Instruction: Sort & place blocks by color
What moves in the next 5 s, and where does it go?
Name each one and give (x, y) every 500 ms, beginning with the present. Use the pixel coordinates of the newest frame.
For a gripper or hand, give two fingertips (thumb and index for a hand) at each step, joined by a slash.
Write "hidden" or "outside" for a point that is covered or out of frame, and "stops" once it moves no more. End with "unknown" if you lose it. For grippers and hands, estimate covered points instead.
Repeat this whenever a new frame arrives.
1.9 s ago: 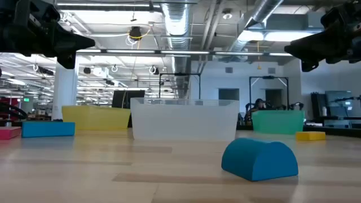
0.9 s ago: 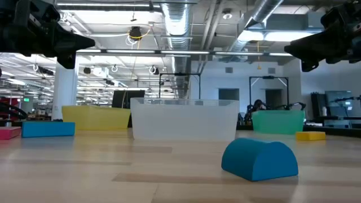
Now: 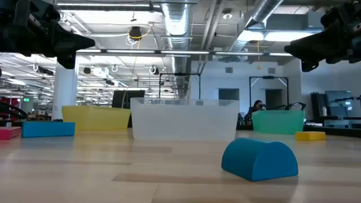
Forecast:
hand on the left: outside outside outside outside outside outside (74, 67)/(137, 100) (34, 93)/(98, 127) (20, 101)/(83, 139) outside outside
robot's left gripper: (94, 46)/(94, 46) (97, 44)/(97, 44) (99, 58)/(99, 57) (126, 71)/(129, 70) (174, 93)/(178, 92) (188, 109)/(192, 110) (191, 117)/(193, 119) (184, 124)/(184, 125) (181, 126)/(181, 128) (180, 125)/(180, 126) (167, 98)/(169, 98)
robot's right gripper: (291, 47)/(284, 52) (289, 42)/(283, 49) (293, 11)/(287, 21) (280, 44)/(278, 53) (276, 61)/(275, 69) (276, 77)/(277, 85) (279, 82)/(280, 91) (280, 83)/(281, 92) (281, 83)/(282, 92) (280, 83)/(281, 92) (275, 80)/(276, 88)

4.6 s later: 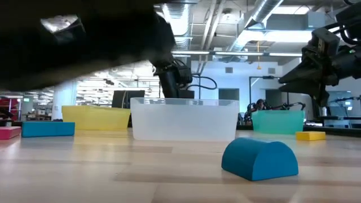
small yellow block: hidden (161, 92) (114, 97) hidden hidden hidden hidden hidden hidden hidden hidden
long flat yellow block: (310, 136) (310, 136) (310, 136) (310, 136) (310, 136) (310, 136) (317, 136) (325, 136) (297, 122) (226, 74) (180, 44)
robot's left gripper: (178, 122)/(179, 123) (162, 93)/(164, 94) (114, 95)/(117, 97) (101, 108)/(106, 110) (112, 96)/(118, 98) (152, 63)/(154, 60) (153, 59)/(155, 57) (148, 67)/(149, 67) (148, 67)/(150, 66) (180, 62)/(180, 59) (195, 47)/(196, 43)
robot's right gripper: (278, 83)/(279, 91) (274, 79)/(275, 86) (273, 83)/(275, 90) (269, 61)/(269, 69) (282, 71)/(278, 81) (297, 102)/(290, 105) (305, 127)/(298, 126) (321, 146)/(308, 140) (288, 127)/(285, 126) (200, 40)/(201, 43) (184, 27)/(185, 30)

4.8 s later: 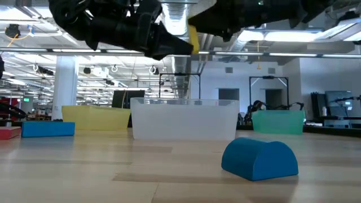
long flat yellow block: (193, 36) (161, 56) (130, 76) (105, 92) hidden hidden hidden hidden hidden hidden hidden
robot's left gripper: (192, 52)/(194, 49) (194, 49)/(195, 48) (160, 68)/(162, 69) (101, 96)/(104, 98) (100, 101)/(106, 104) (131, 89)/(137, 91) (149, 74)/(155, 73) (153, 68)/(159, 68) (155, 67)/(161, 66) stops
robot's right gripper: (189, 20)/(190, 24) (184, 26)/(184, 29) (198, 51)/(202, 58) (253, 56)/(254, 64) (306, 85)/(306, 90) outside outside outside outside outside outside

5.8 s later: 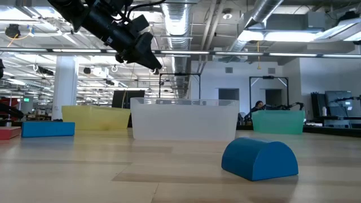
chunky yellow block: hidden hidden (310, 99) (267, 62) (224, 25) (198, 2) hidden hidden (168, 32) (136, 55) (94, 85)
robot's left gripper: (155, 68)/(161, 68) (155, 69)/(160, 67) (177, 25)/(179, 15) (194, 22)/(193, 1) (194, 19)/outside (194, 1)/outside outside outside (211, 10)/outside (129, 76)/(133, 78) (95, 90)/(100, 94)
robot's right gripper: outside outside (259, 78)/(255, 75) (212, 26)/(210, 20) (204, 2)/outside outside outside outside (200, 11)/(199, 1) (206, 52)/(208, 50) (203, 50)/(205, 51)

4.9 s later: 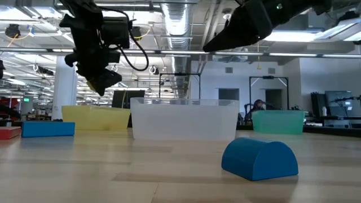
blue half-cylinder block: (259, 160) (259, 160) (259, 160) (259, 160) (259, 160) (259, 160) (259, 159) (258, 159) (256, 158) (256, 147) (263, 83)
robot's left gripper: (97, 90)/(101, 93) (90, 91)/(97, 97) (112, 75)/(120, 80) (120, 64)/(126, 67) (151, 88)/(153, 92) (148, 71)/(149, 66) (136, 44)/(130, 25) (131, 42)/(125, 22) (131, 43)/(125, 24) (130, 44)/(124, 23) (133, 43)/(130, 22)
robot's right gripper: (203, 50)/(204, 50) (207, 54)/(205, 60) (192, 66)/(192, 71) (190, 52)/(186, 58) (217, 47)/(200, 60) outside/(227, 23) (265, 87)/(226, 102) (278, 149)/(236, 143) (276, 161)/(250, 154) (274, 154)/(253, 149) (271, 86)/(260, 85)

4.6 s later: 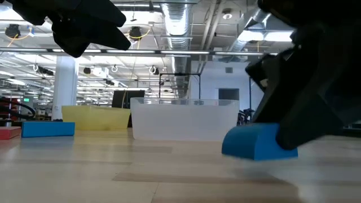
blue half-cylinder block: (259, 142) (263, 68) (245, 38) (230, 38) (217, 38) (213, 40) (200, 68) (193, 102) (195, 126) (196, 130) (196, 130)
robot's left gripper: (129, 45)/(124, 24) (135, 41)/(133, 19) (199, 21)/outside (212, 31)/(213, 11) (206, 50)/(210, 36) (207, 47)/(209, 33) (179, 60)/(183, 51) (107, 84)/(110, 83) (59, 122)/(61, 126) (72, 122)/(73, 123) (60, 128)/(60, 130)
robot's right gripper: (273, 142)/(253, 138) (271, 72)/(263, 71) (249, 41)/(249, 37) (234, 38)/(236, 31) (220, 41)/(222, 33) (215, 45)/(216, 37) (199, 64)/(200, 59) (192, 93)/(193, 90) (201, 84)/(203, 82) (234, 60)/(236, 60) (246, 59)/(247, 59)

